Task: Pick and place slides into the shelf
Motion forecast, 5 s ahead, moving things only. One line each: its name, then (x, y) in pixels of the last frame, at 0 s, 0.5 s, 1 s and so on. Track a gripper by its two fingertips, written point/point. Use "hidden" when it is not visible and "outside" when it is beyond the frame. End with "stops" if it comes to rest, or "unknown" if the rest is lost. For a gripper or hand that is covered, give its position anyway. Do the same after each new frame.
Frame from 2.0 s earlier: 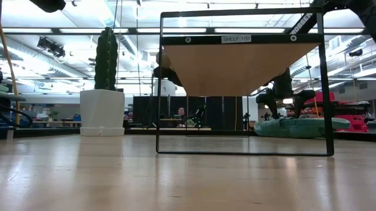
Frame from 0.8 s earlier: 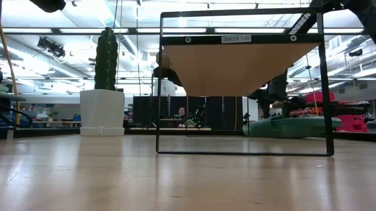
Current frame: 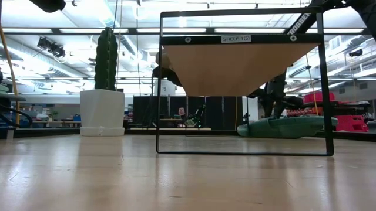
green slide sandal: (287, 127) (288, 126) (289, 127) (290, 127) (290, 127) (289, 127) (289, 127) (288, 127) (290, 125) (292, 121) (295, 106)
robot's right gripper: (267, 122)/(273, 123) (269, 118)/(272, 119) (271, 115)/(271, 115) (273, 112)/(276, 113) (271, 111)/(286, 114) (272, 116)/(282, 121) (265, 115)/(275, 121) (264, 120)/(273, 125) (268, 121)/(269, 121) (271, 109)/(272, 110) (274, 94)/(274, 95)

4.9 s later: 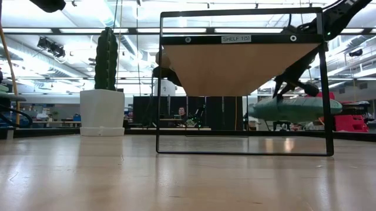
green slide sandal: (295, 110) (294, 91) (282, 64) (281, 41) (279, 17) (282, 7) (287, 4) (292, 2) (270, 4) (248, 7) (239, 6)
robot's right gripper: (273, 98)/(274, 98) (273, 79)/(274, 79) (263, 48)/(263, 48) (258, 7)/(258, 8) outside outside outside outside outside outside outside

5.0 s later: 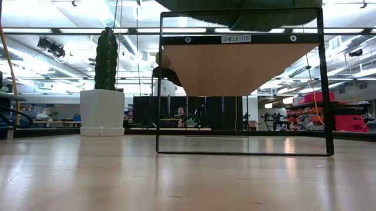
green slide sandal: (239, 6) (231, 11) (235, 13) (238, 15) (238, 18) (236, 21) (232, 23) (229, 24) (222, 32) stops
robot's right gripper: outside outside outside outside (205, 3)/(206, 3) (206, 7)/(206, 8) (207, 10)/(208, 11) (204, 8)/(209, 12) (199, 12)/(208, 19) (198, 11)/(208, 19) (209, 8)/(219, 16)

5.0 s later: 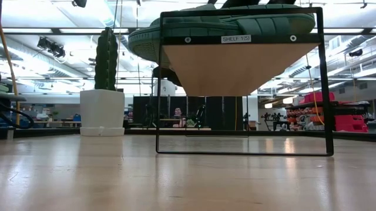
robot's right gripper: (209, 8)/(219, 16) (217, 0)/(228, 8) outside outside/(293, 0) (304, 3)/(316, 7) (323, 6)/(334, 9) (341, 2)/(349, 5) (360, 3)/(367, 5) (349, 28)/(350, 29) (344, 28)/(345, 29) (326, 36)/(326, 36)

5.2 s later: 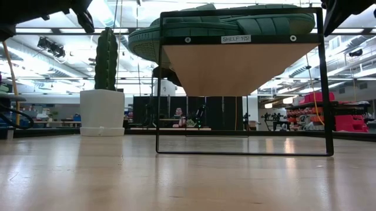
robot's left gripper: outside outside outside outside outside outside outside (94, 11)/(93, 10) (96, 17)/(95, 16) (99, 28)/(99, 27) (100, 31)/(100, 31)
robot's right gripper: (324, 36)/(325, 37) (323, 34)/(324, 34) (324, 33)/(324, 33) (324, 33)/(325, 33) (324, 33)/(325, 33) (322, 32)/(322, 32) (320, 33)/(320, 33) (290, 16)/(290, 16) outside (273, 4)/(273, 4) (286, 22)/(286, 22)

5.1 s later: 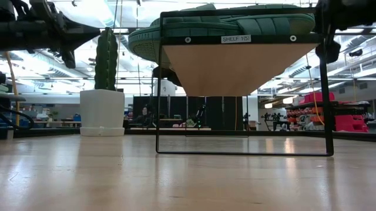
robot's right gripper: (286, 26)/(286, 26) (287, 37)/(287, 37) (289, 31)/(289, 31) (294, 25)/(293, 25) (295, 16)/(295, 16) (296, 11)/(296, 11) (299, 14)/(299, 14) (299, 42)/(299, 42) (296, 66)/(296, 66) (295, 69)/(295, 70) (295, 70)/(294, 70)

